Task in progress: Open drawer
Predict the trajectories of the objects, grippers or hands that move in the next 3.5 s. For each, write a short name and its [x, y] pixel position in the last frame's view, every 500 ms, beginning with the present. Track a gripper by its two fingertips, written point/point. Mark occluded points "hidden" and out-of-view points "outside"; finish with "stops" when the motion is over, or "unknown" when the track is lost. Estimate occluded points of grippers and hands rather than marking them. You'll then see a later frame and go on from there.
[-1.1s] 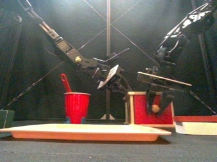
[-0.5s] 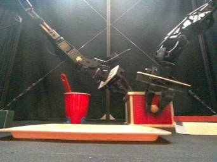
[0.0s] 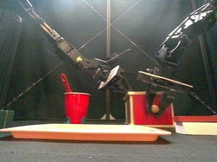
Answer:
red wooden drawer with round knob: [152, 109] [155, 109] [158, 109] [159, 109] stops
right gripper: [149, 115]/[157, 117] [152, 115]/[161, 118] [156, 116]/[166, 119] [158, 116]/[168, 119] [159, 117]/[170, 120] [159, 118]/[170, 121] [161, 118]/[172, 121] [163, 119]/[177, 121]

